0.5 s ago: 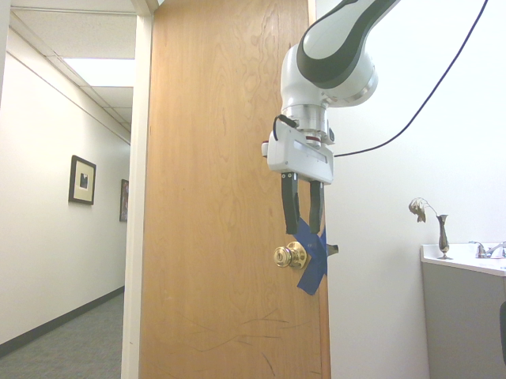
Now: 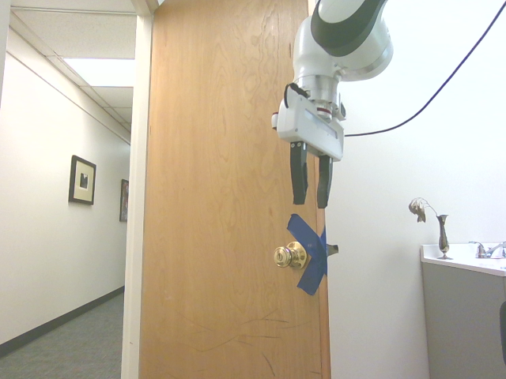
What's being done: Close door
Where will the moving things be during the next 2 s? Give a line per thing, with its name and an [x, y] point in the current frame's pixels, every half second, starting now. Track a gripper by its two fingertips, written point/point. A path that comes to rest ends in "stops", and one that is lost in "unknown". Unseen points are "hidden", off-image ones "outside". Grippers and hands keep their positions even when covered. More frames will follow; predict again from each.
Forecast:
wooden door: [235, 193] [235, 193] [235, 193] [235, 193] [177, 196]
robot gripper: [299, 203]/[322, 207] [328, 191]/[353, 196] [345, 191]/[372, 196] [338, 201]/[366, 206] [241, 222]/[280, 227]

